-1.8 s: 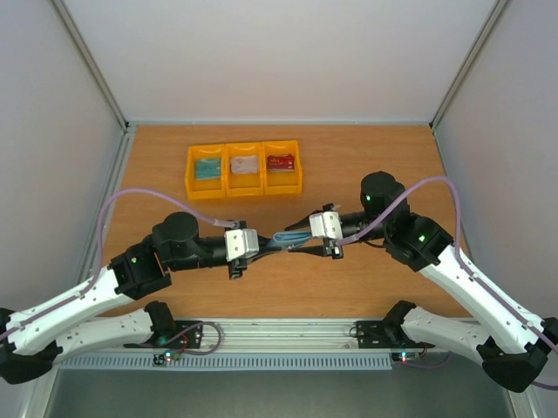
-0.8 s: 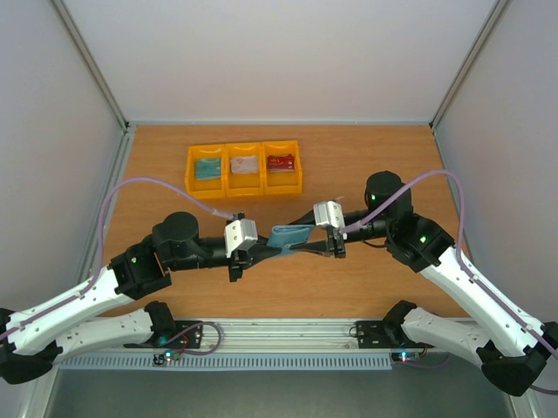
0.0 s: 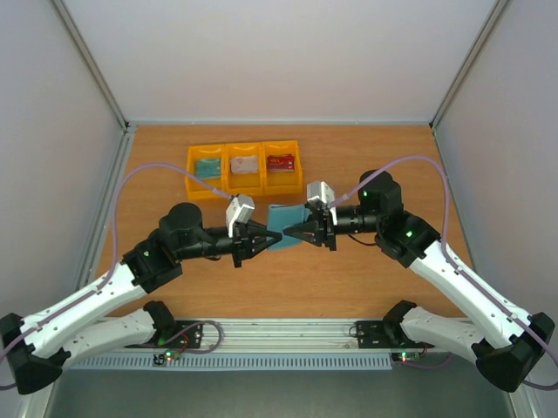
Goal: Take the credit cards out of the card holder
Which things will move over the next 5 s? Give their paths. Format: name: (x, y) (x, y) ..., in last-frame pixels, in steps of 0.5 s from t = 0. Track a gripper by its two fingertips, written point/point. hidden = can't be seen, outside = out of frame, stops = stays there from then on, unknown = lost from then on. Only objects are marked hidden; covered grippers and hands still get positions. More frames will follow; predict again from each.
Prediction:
teal card holder: (287, 227) (283, 216) (274, 223) (274, 220) (279, 227) (281, 257) (281, 275) (275, 250) (268, 230) (265, 225) (266, 225)
robot's left gripper: (280, 234)/(280, 236) (277, 225)/(278, 226) (269, 232)/(270, 233) (270, 227)/(270, 228) (265, 232)/(269, 243) (262, 257)/(259, 285) (275, 265)/(272, 279) (275, 255)/(275, 258) (261, 228)/(262, 230) stops
robot's right gripper: (285, 230)/(285, 218) (296, 223)/(299, 200) (294, 236)/(299, 209) (282, 239)/(283, 228) (289, 237)/(289, 236) (303, 275)/(302, 274) (297, 278)/(296, 276) (306, 259)/(302, 242) (298, 225)/(302, 218) (276, 225)/(280, 219) (271, 220)/(271, 220)

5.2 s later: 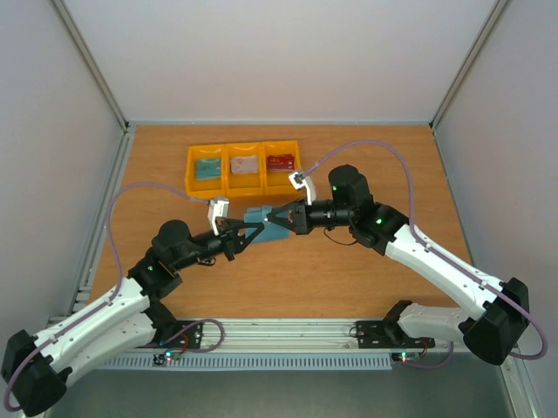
teal card holder: (266, 225) (267, 227) (269, 228) (270, 229) (273, 235) (277, 246) (278, 249) (280, 251) (281, 253) stops
robot's left gripper: (261, 224)/(262, 225) (262, 226)/(264, 227) (263, 227)/(265, 230) (264, 228)/(265, 229) (262, 227)/(263, 228) (270, 245)/(270, 246) (271, 249)/(271, 251) (272, 250)/(272, 252) (273, 249)/(273, 250) (275, 252)/(275, 255) (276, 257)/(276, 260)
robot's right gripper: (267, 218)/(267, 218) (269, 219)/(269, 219) (271, 221)/(271, 221) (271, 222)/(271, 222) (278, 232)/(284, 214) (292, 253)/(287, 213) (292, 257)/(277, 225) (285, 251)/(277, 234) (280, 252)/(272, 238) (286, 264)/(272, 239) (293, 265)/(278, 241)

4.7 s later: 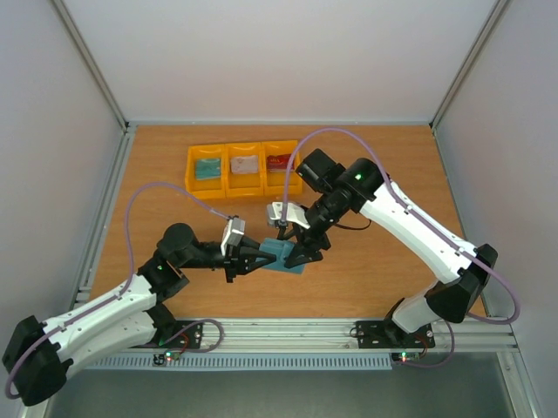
teal card holder: (282, 255) (284, 257) (285, 257) (284, 256) (284, 254) (284, 254) (284, 254) (285, 255) (285, 257) (285, 263) (284, 270)
robot's left gripper: (276, 254)/(275, 256) (277, 258)/(276, 260) (277, 255)/(277, 258) (277, 254)/(277, 257) (277, 254)/(277, 256) (277, 252)/(277, 255) (277, 253)/(277, 256) (277, 254)/(278, 257) (278, 256)/(278, 258) (277, 262)/(277, 265) (275, 268)/(275, 271)
robot's right gripper: (290, 267)/(275, 241) (290, 262)/(278, 241) (286, 258)/(278, 243) (287, 262)/(277, 240) (286, 262)/(275, 239) (285, 259)/(274, 238) (284, 258)/(274, 238) (280, 254)/(277, 247) (282, 261)/(277, 249) (284, 257)/(278, 243) (289, 268)/(284, 249)

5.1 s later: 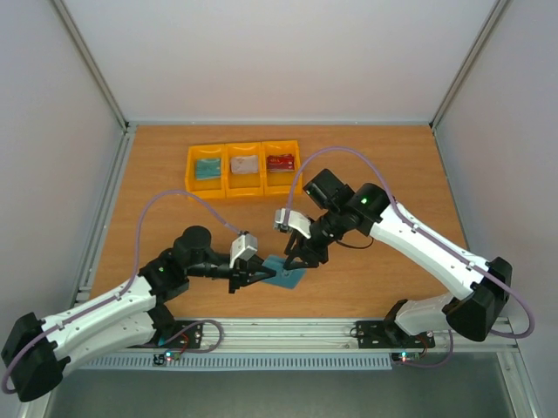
teal card holder: (283, 272) (294, 262) (311, 245) (306, 249) (267, 255) (253, 253) (252, 256) (290, 245) (300, 251) stops
robot's left gripper: (275, 270)/(275, 272) (275, 273)/(275, 275) (262, 241)/(274, 273) (253, 245)/(266, 260) (243, 247)/(258, 245) (241, 248)/(255, 244) (224, 259)/(238, 253) (221, 255)/(241, 249) (221, 252)/(243, 247) (192, 227)/(219, 221) (135, 203)/(171, 200)
robot's right gripper: (287, 268)/(283, 254) (287, 268)/(287, 267) (324, 237)/(325, 236) (310, 249)/(311, 249) (269, 253)/(270, 252) (257, 253)/(258, 252) (255, 257)/(255, 256) (304, 245)/(305, 245) (313, 241)/(323, 242) (356, 200)/(388, 197) (392, 203)/(426, 203)

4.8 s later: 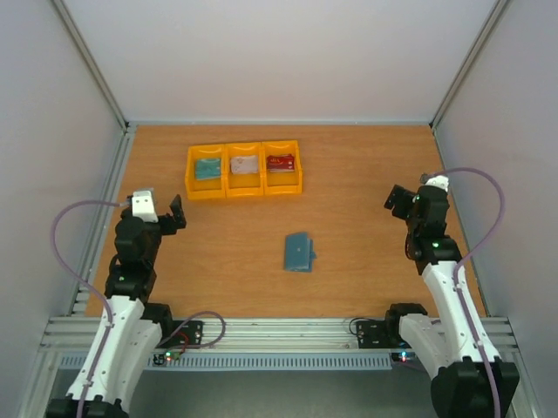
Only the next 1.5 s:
robot's left gripper: (143, 200)/(179, 196) (147, 213)/(181, 213) (168, 194)/(198, 199) (177, 197)/(206, 202)
robot's right gripper: (395, 192)/(431, 193) (378, 217)/(408, 215) (366, 194)/(396, 187) (364, 196)/(393, 188)

